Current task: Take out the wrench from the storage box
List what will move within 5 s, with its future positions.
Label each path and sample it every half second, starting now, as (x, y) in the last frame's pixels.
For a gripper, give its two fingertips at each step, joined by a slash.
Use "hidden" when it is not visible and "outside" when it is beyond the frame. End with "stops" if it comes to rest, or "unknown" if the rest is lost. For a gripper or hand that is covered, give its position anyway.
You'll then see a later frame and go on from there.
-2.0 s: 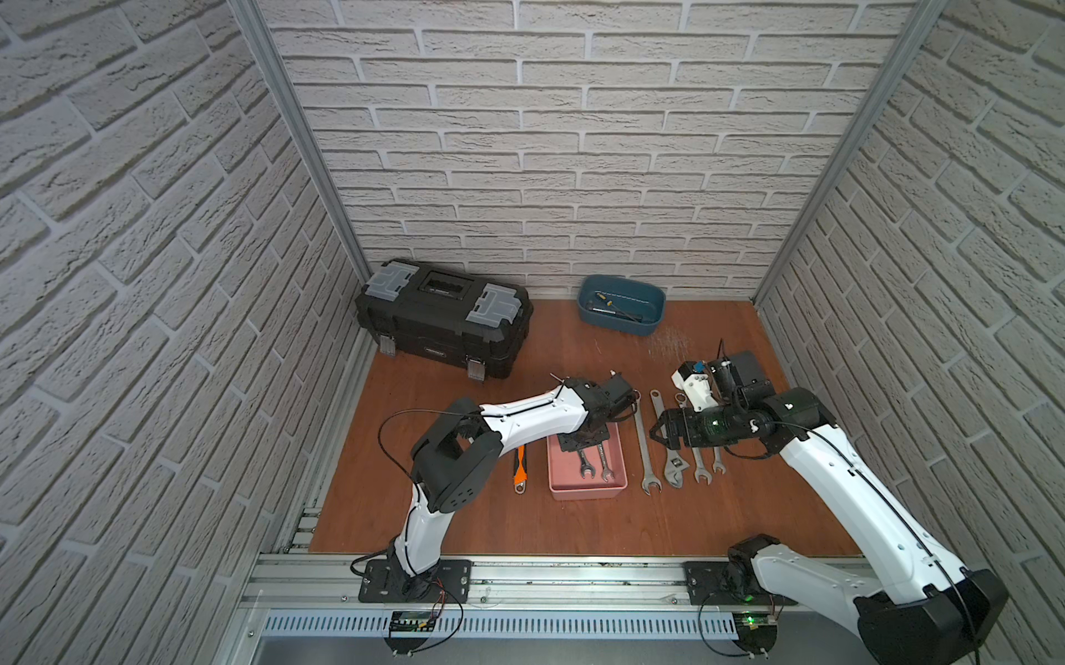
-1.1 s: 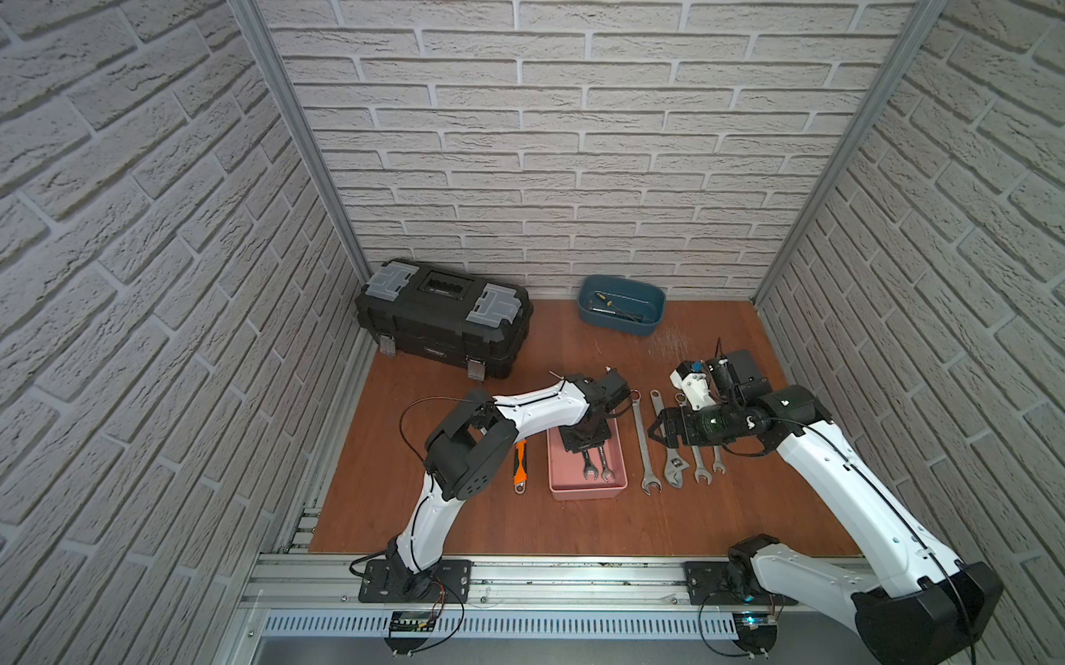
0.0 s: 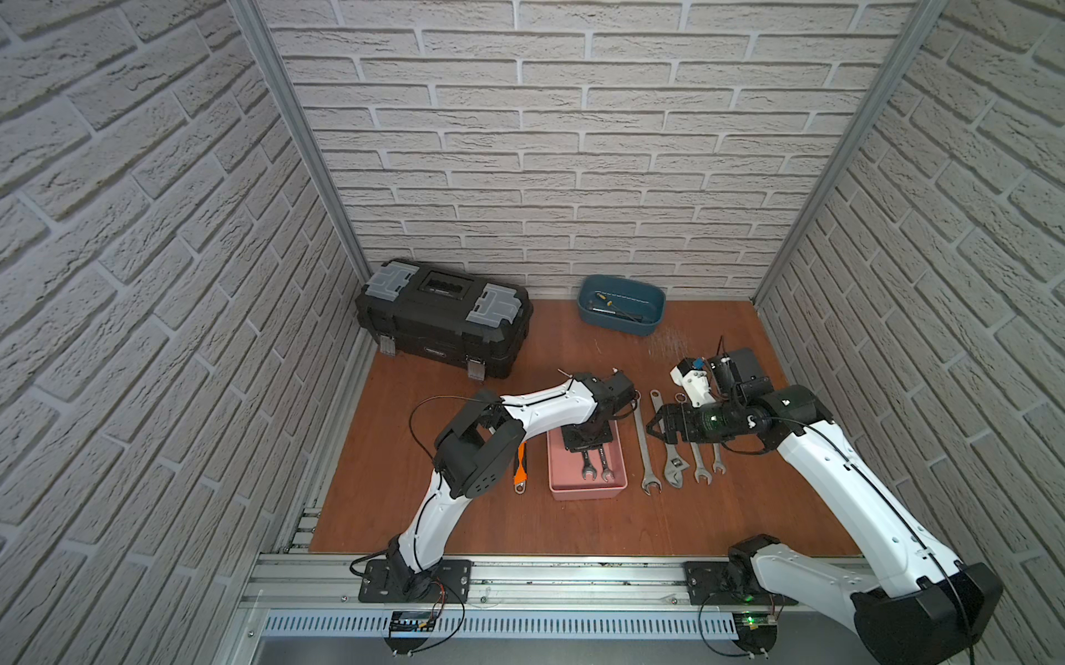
longer silver open-end wrench: (582, 442) (574, 442) (576, 429) (554, 411) (507, 434) (494, 450) stops
robot's left gripper: (581, 451)/(586, 450) (571, 447)/(576, 447) (572, 435)/(578, 434) (549, 414)/(555, 414) (500, 440)/(507, 440) (491, 453)/(496, 453) (487, 450)/(505, 449) (557, 416)/(582, 413) (578, 439)/(600, 437) (582, 438)/(601, 436) (575, 435)/(588, 435)

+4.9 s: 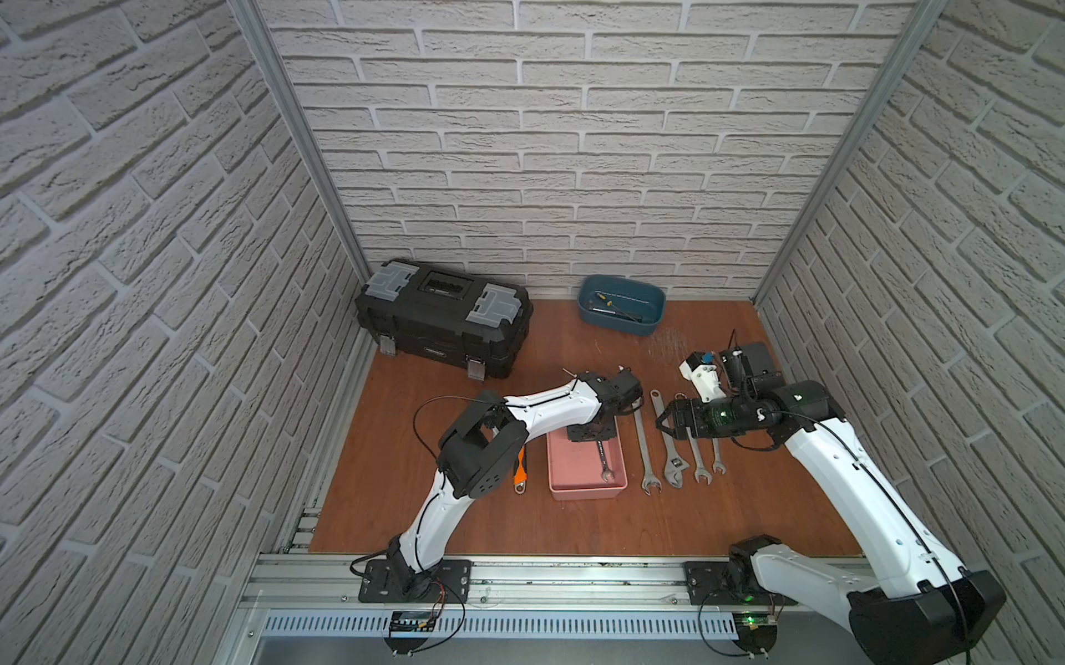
shorter silver open-end wrench: (601, 451) (601, 451) (601, 451) (601, 451) (583, 449) (578, 449) (576, 449) (577, 443) (570, 431) (516, 435) (473, 452)
robot's left gripper: (579, 437)/(594, 436) (568, 432)/(583, 432) (596, 439)/(608, 438) (596, 446)/(605, 445) (578, 447)/(586, 447) (572, 450)/(585, 451) (573, 451)/(578, 451) (574, 446)/(579, 446) (570, 428)/(575, 429) (516, 426)/(521, 426) (468, 450)/(473, 450)

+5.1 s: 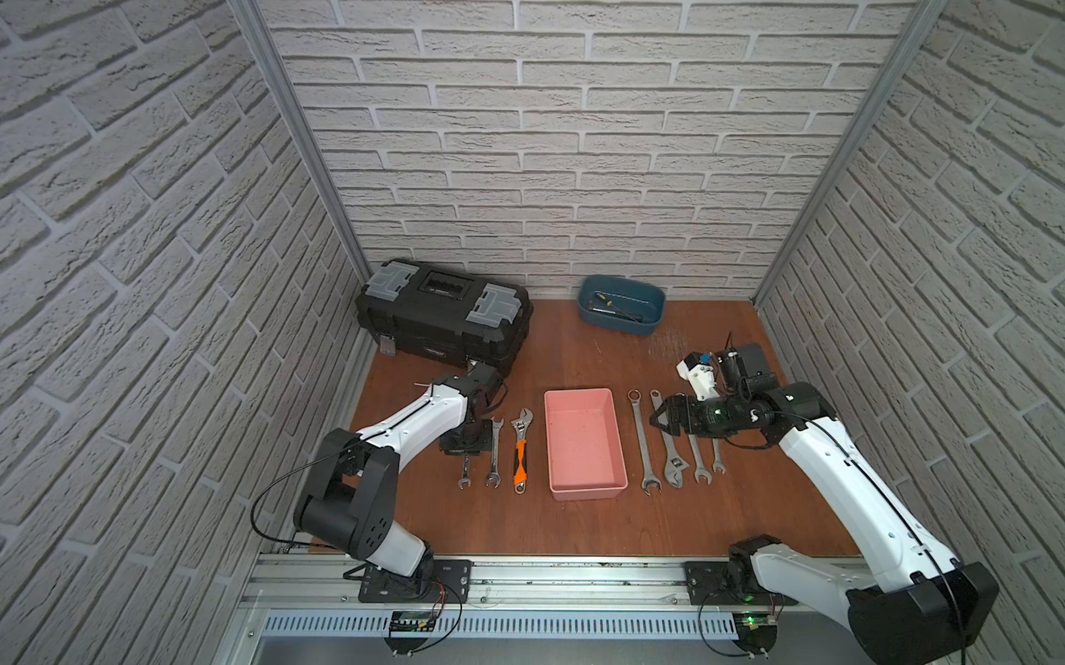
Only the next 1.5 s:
robot's left gripper: (466, 453)/(471, 453) (465, 455)/(478, 455) (428, 408)/(463, 403) (395, 398)/(435, 390)
robot's right gripper: (651, 421)/(682, 424) (653, 420)/(685, 423) (678, 395)/(716, 402) (682, 392)/(721, 396)

